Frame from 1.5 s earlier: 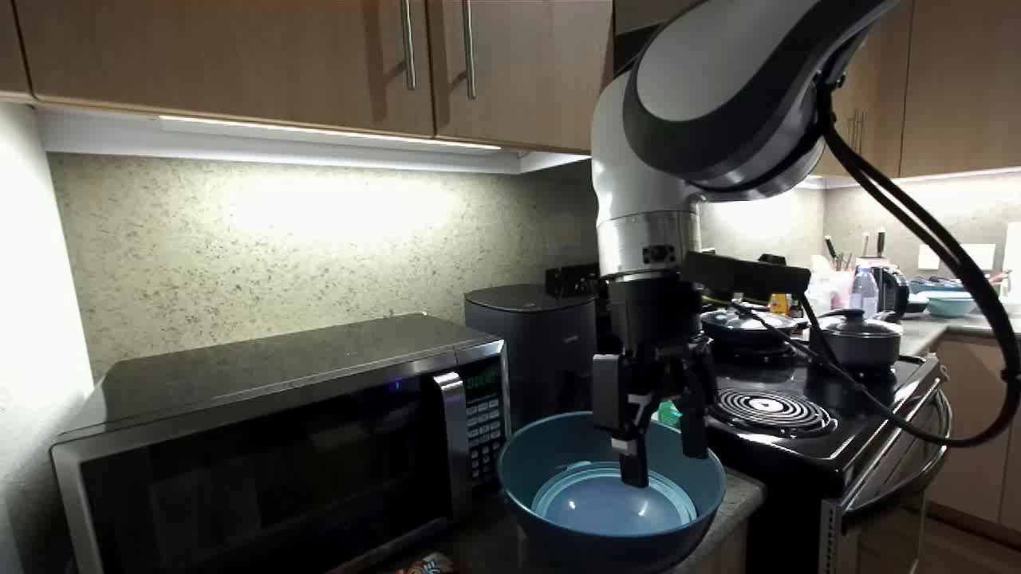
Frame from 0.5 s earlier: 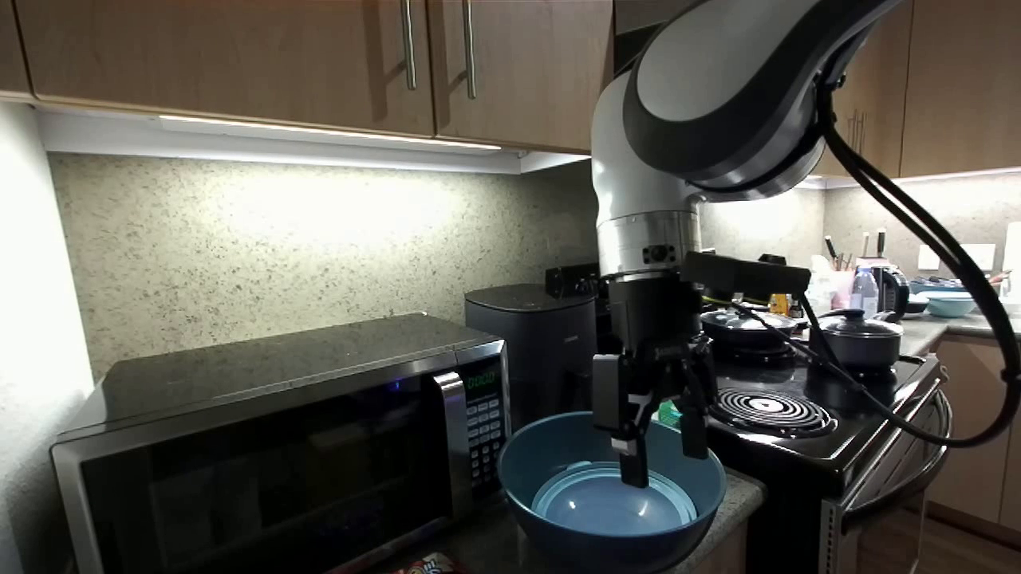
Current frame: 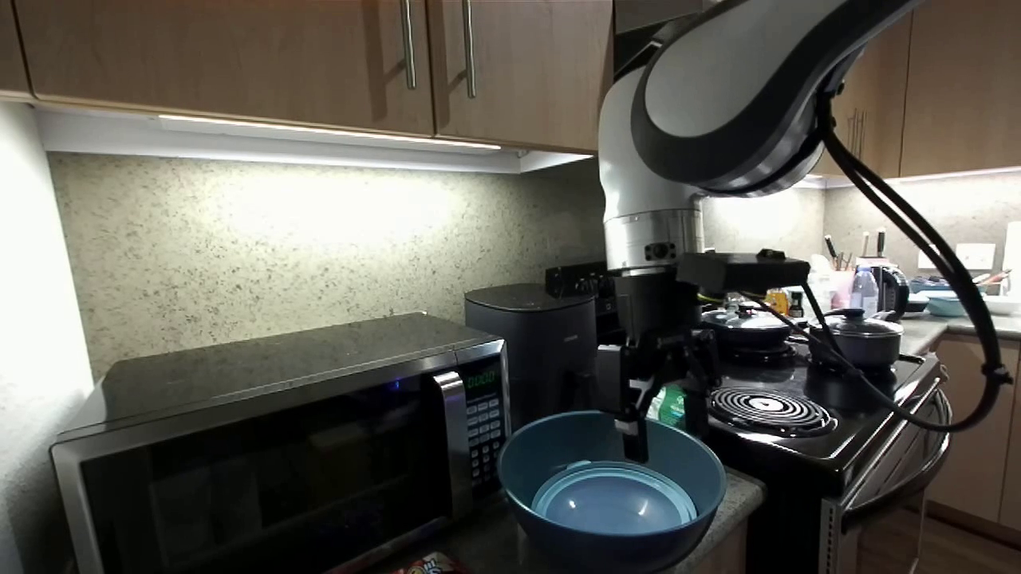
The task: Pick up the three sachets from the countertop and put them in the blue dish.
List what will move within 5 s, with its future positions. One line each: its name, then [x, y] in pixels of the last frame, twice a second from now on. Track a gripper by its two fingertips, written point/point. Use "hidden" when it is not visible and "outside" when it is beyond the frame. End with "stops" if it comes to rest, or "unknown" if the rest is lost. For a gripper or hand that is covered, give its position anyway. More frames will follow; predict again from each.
gripper: [698, 435]/[641, 459] [727, 373]/[669, 393] [720, 366]/[664, 385] [734, 351]/[683, 368] [735, 353]/[684, 369] [723, 352]/[677, 361] [718, 354]/[672, 362] [702, 349]/[663, 359] [695, 350]/[658, 360] [695, 360]/[658, 369] [681, 379]/[656, 385]

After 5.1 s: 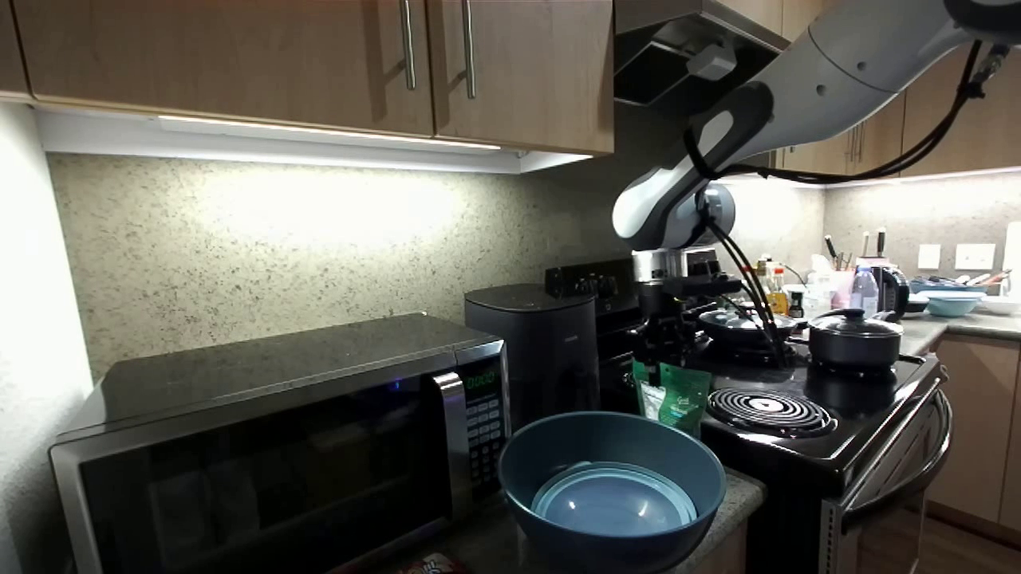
green pouch: [670, 403] [669, 403] [668, 403] [668, 405] [659, 387] [647, 365] [634, 340] [616, 316] [615, 324] [631, 377] [642, 438]
gripper: [677, 381]/[657, 386] [665, 382]/[664, 382] [669, 381]/[668, 381] [679, 386]/[660, 389] [672, 394]/[668, 395] [664, 382]/[663, 382] [638, 309]/[637, 309] [619, 278]/[619, 279] [621, 288]/[621, 288] [627, 329]/[626, 329] [650, 412]/[647, 414]

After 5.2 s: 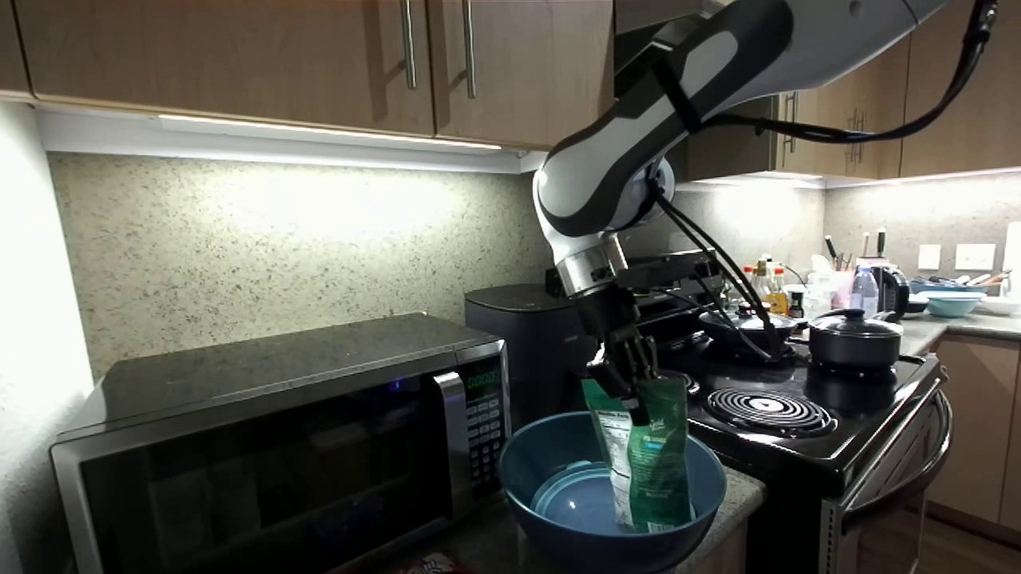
gripper: [654, 417]/[645, 424] [621, 365]/[599, 383] [575, 344]/[551, 372] [568, 347]/[549, 376] [531, 417]/[512, 457] [485, 485]/[462, 537] [481, 518]/outside outside outside outside outside

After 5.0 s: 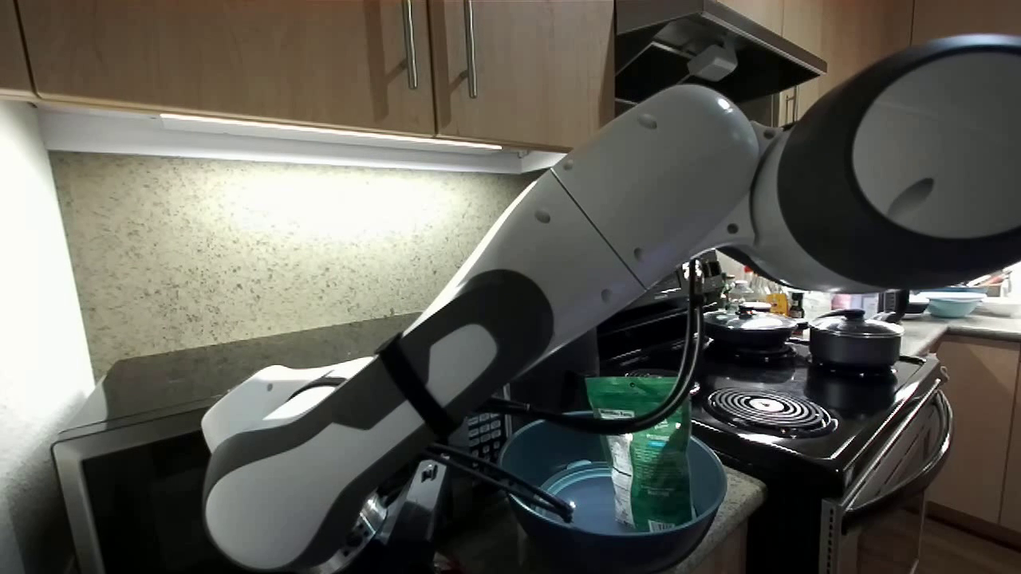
small blue sachet: hidden hidden hidden [424, 525] [469, 460] [551, 433] [611, 450] [586, 450] [569, 485] [558, 510] [558, 510]
gripper: outside outside outside [438, 525]/[435, 535] [477, 448]/[473, 456] [560, 425]/[555, 434] [614, 441]/[607, 449] [586, 442]/[579, 448] [574, 441]/[551, 460] [556, 439]/[508, 479] [512, 466]/[465, 528]

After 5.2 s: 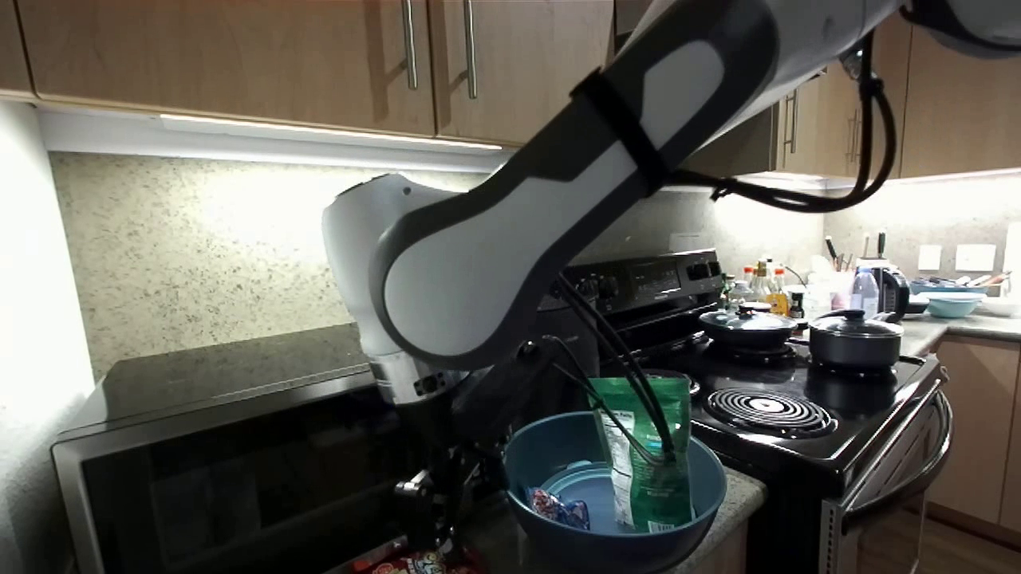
red snack sachet: [418, 563] [418, 563] [418, 563] [418, 563] [422, 564] [439, 568] [459, 571] [463, 572] [463, 572] [463, 569] [469, 565]
gripper: [502, 487]/[461, 555] [468, 540]/outside [453, 540]/outside [416, 562]/outside [454, 572]/outside outside outside outside [515, 563]/outside outside outside

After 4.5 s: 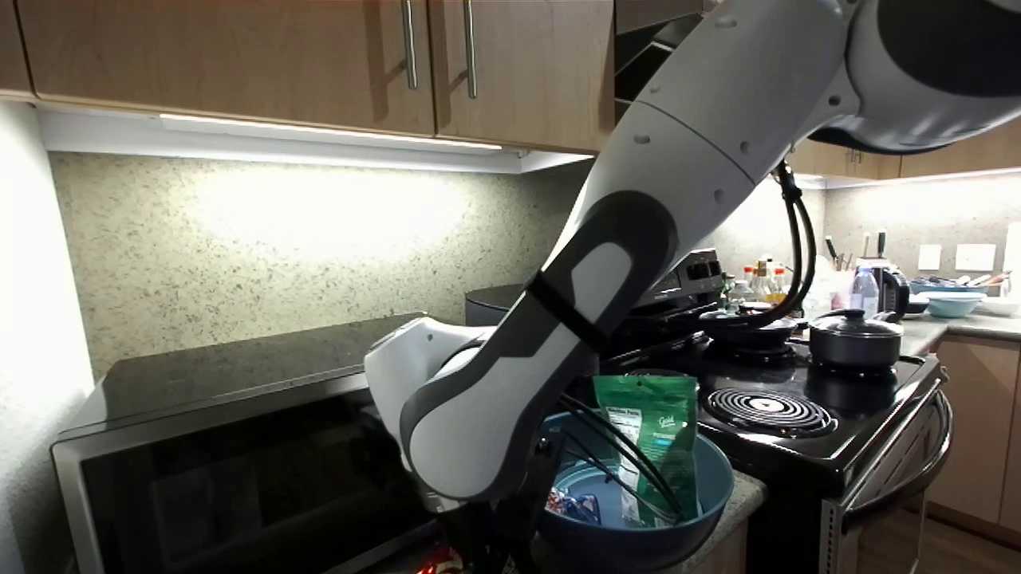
red snack sachet: [463, 569] [469, 565] [475, 561] [477, 560] [477, 563] hidden [477, 568] [487, 514] [513, 466] [582, 457] [617, 460]
gripper: outside outside [516, 571]/outside [492, 511]/outside [508, 545]/outside [512, 572]/outside outside [476, 538]/[470, 546] [516, 468]/[510, 475] [599, 451]/[593, 456] [629, 461]/[609, 476]

